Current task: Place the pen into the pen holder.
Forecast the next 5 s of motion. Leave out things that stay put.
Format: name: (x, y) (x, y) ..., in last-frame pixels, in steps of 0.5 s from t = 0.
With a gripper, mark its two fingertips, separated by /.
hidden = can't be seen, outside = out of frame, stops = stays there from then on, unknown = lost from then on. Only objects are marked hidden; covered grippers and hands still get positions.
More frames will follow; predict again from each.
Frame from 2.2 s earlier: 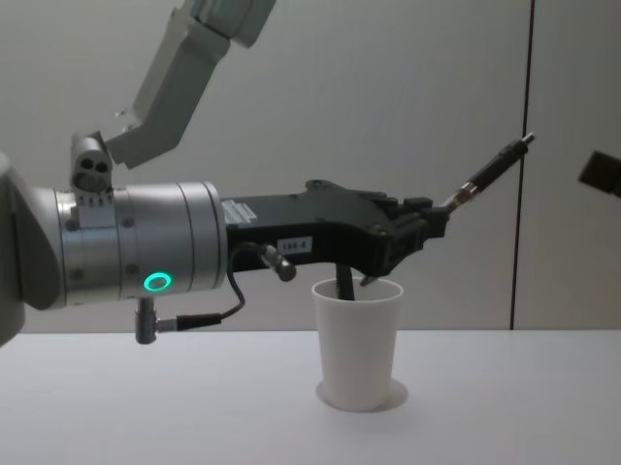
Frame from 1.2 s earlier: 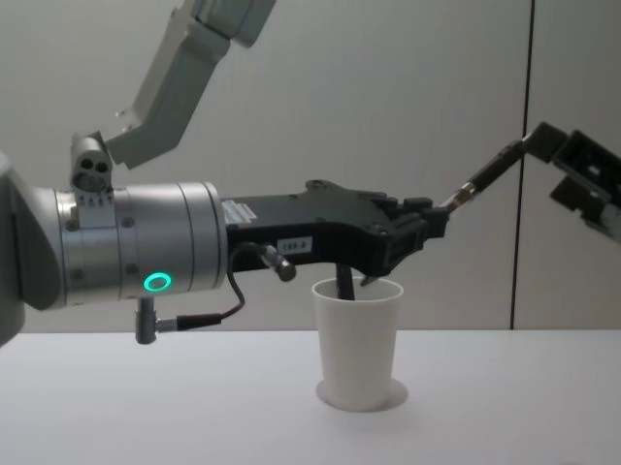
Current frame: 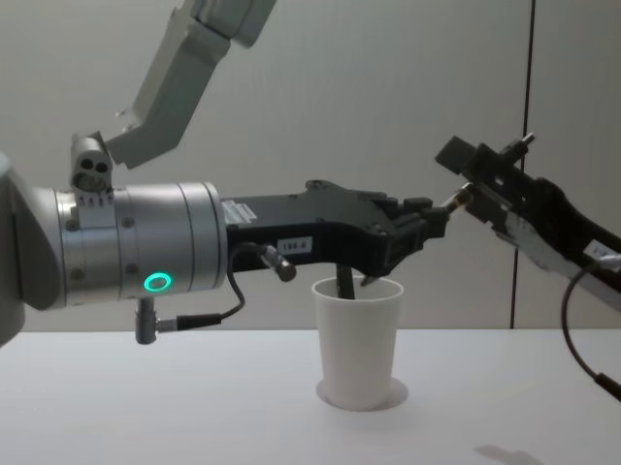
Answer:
black and silver pen: (449, 208) (449, 208) (456, 215) (463, 222) (468, 221) (471, 218) (475, 215) (493, 211) (515, 199) (530, 173) (525, 158)
left gripper: (439, 222)/(424, 212) (439, 222)/(424, 212) (438, 222)/(424, 212) (438, 222)/(423, 212) (444, 225)/(419, 209) (453, 229)/(414, 205) (461, 234)/(409, 201) (469, 241)/(400, 197) stops
right gripper: (448, 153)/(474, 201) (439, 156)/(464, 201) (450, 165)/(467, 193) (462, 174)/(471, 186) (466, 173)/(473, 181) (468, 169)/(476, 178) (471, 165)/(478, 174) (488, 162)/(494, 170) (509, 151)/(515, 158) (521, 129)/(527, 135) (516, 113)/(522, 119)

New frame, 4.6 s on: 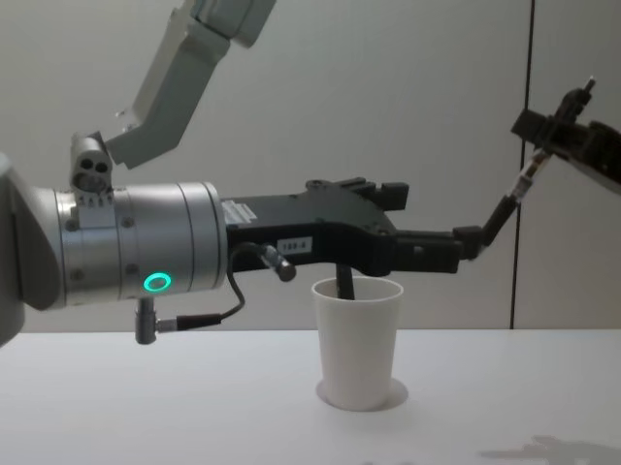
black and silver pen: (533, 168) (523, 155) (506, 151) (483, 153) (460, 157) (439, 164) (421, 191) (391, 251) (361, 311) (349, 335) (349, 335)
right gripper: (523, 124)/(529, 130) (514, 111)/(520, 116) (497, 109)/(503, 114) (474, 115)/(480, 119) (451, 121)/(456, 124) (428, 129)/(434, 133) (413, 146)/(420, 151) (399, 152)/(415, 163) (386, 158)/(410, 175) (385, 155)/(417, 180) (412, 152)/(443, 174)

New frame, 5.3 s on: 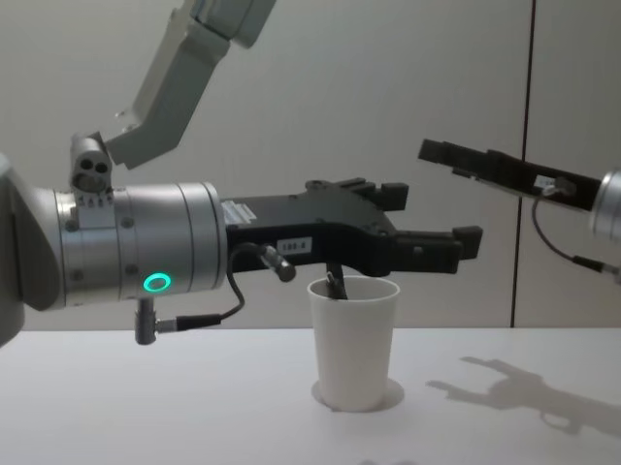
left gripper: (471, 242)/(398, 196) (471, 242)/(398, 196) (471, 242)/(398, 196) (471, 242)/(398, 196) (471, 242)/(398, 196) (470, 242)/(397, 196) (444, 239)/(367, 196) (405, 236)/(325, 198) (365, 235)/(280, 201) (328, 236)/(240, 205) (310, 236)/(219, 208)
right gripper: (428, 150)/(459, 170) (462, 150)/(489, 161) (502, 162)/(525, 168) (544, 185)/(565, 194) (570, 200)/(591, 211) (577, 204)/(599, 217) (558, 232)/(588, 235) (542, 253)/(619, 242) stops

